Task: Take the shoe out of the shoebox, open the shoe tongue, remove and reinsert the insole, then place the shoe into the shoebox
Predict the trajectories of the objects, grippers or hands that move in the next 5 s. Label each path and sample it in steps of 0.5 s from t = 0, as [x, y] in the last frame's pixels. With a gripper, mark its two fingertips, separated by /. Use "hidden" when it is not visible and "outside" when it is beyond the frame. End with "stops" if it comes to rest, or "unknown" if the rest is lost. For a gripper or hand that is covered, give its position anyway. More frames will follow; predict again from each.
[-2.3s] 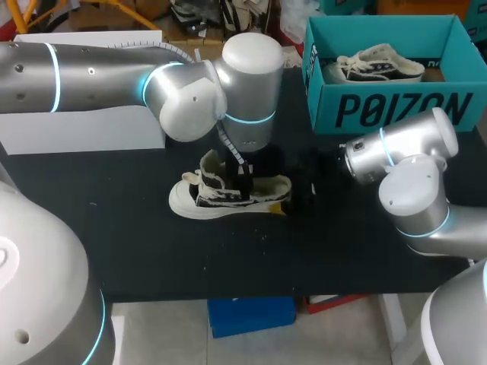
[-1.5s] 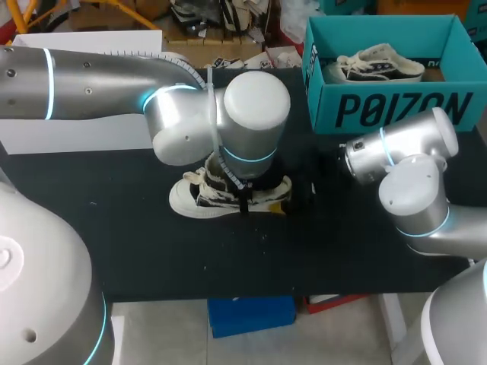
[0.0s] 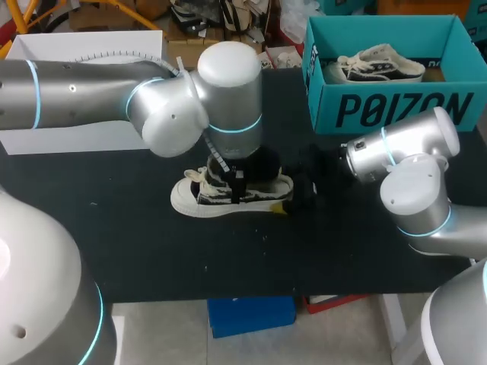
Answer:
blue and white insole: hidden hidden [236, 192] [238, 188] [243, 186] [250, 185] [250, 185] [250, 186] [250, 186] [247, 187] [255, 172]
robot's left gripper: [243, 204]/[243, 204] [243, 203]/[243, 204] [242, 198]/[242, 199] [240, 192]/[240, 192] [241, 190]/[241, 191] [256, 184]/[255, 188] [263, 177]/[257, 205] [277, 173]/[272, 200] [282, 180]/[281, 190] [278, 191]/[277, 194] [281, 175]/[280, 178]

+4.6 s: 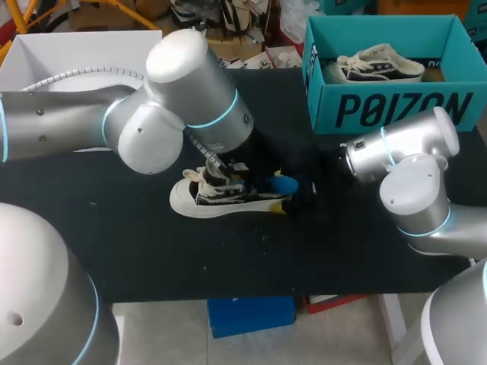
blue and white insole: [247, 188] [257, 168] [257, 146] [258, 141] [266, 121] [267, 101] [267, 81] [268, 68] stops
robot's left gripper: [274, 192]/[274, 195] [283, 166]/[282, 169] [272, 132]/[270, 135] [273, 129]/[271, 132] [273, 85]/[272, 87] [276, 39]/[275, 41] [272, 28]/[271, 29] stops
robot's right gripper: [269, 208]/[269, 184] [269, 208]/[269, 184] [269, 208]/[269, 184] [269, 208]/[269, 184] [269, 208]/[269, 184] [269, 208]/[269, 184] [269, 208]/[269, 184] [270, 210]/[270, 184] [280, 202]/[278, 174] [276, 199]/[274, 171] [271, 199]/[270, 171]

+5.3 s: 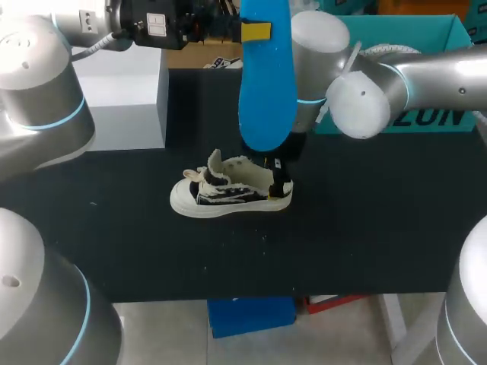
robot's right gripper: [270, 199]/[268, 171] [263, 196]/[260, 167] [267, 197]/[263, 167] [269, 201]/[267, 171] [272, 209]/[271, 180] [273, 211]/[272, 183] [282, 200]/[279, 172] [276, 181]/[274, 153] [259, 184]/[257, 156] [246, 182]/[243, 154] [238, 181]/[236, 167]

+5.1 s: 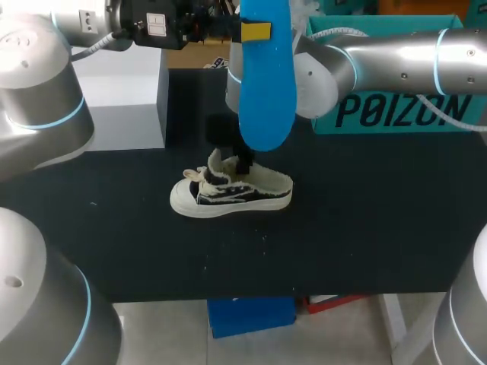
black and white canvas sneaker: [231, 192] [232, 188] [242, 165] [250, 150] [250, 148] [249, 156] [251, 164] [253, 169] stops
robot's right gripper: [238, 179]/[236, 169] [237, 174]/[237, 174] [253, 157]/[253, 157] [263, 136]/[263, 136] [264, 143]/[265, 142] [264, 153]/[265, 153] [264, 167]/[265, 167] [257, 167]/[272, 169] [253, 143]/[288, 154] [262, 144]/[292, 157] [270, 134]/[293, 153]

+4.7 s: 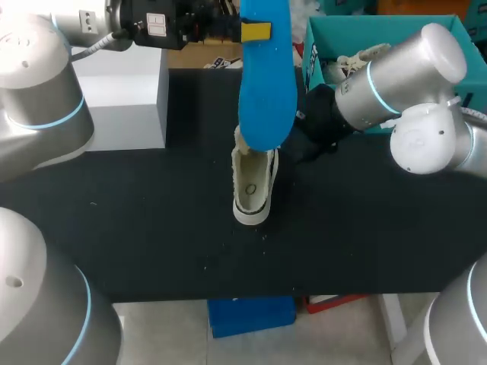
blue and white insole: [268, 68] [268, 68] [268, 68] [268, 74] [262, 90] [261, 85] [247, 125] [232, 170] [226, 194] [229, 195] [233, 185]
robot's left gripper: [271, 28]/[270, 29] [271, 28]/[270, 29] [271, 28]/[270, 29] [273, 31]/[272, 34] [269, 80]/[268, 85] [269, 82]/[268, 87] [259, 138]/[257, 144] [238, 196]/[237, 200] [232, 217]/[231, 221] [235, 227]/[234, 230] [238, 228]/[238, 230]
robot's right gripper: [263, 143]/[291, 159] [275, 130]/[294, 151] [284, 124]/[294, 147] stops

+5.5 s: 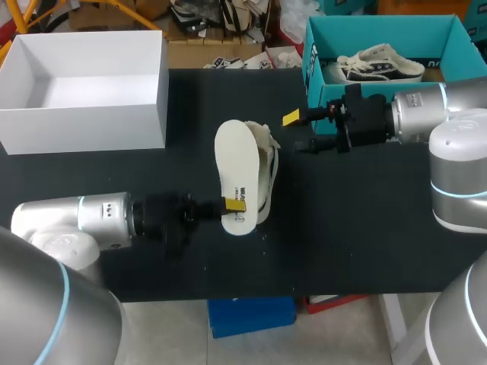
blue and white insole: [237, 176] [244, 160] stops
robot's left gripper: [244, 209]/[244, 211] [250, 189]/[250, 191] [252, 186]/[252, 188] [252, 186]/[252, 188] [252, 186]/[252, 188] [252, 186]/[252, 188] [251, 187]/[249, 191] [236, 191]/[220, 201] [245, 188]/[219, 187] [253, 182]/[220, 183] [266, 166]/[227, 177]
robot's right gripper: [283, 123]/[292, 146] [283, 123]/[292, 146] [281, 122]/[289, 144] [260, 125]/[269, 147] [244, 139]/[252, 157] [242, 147]/[245, 154] stops

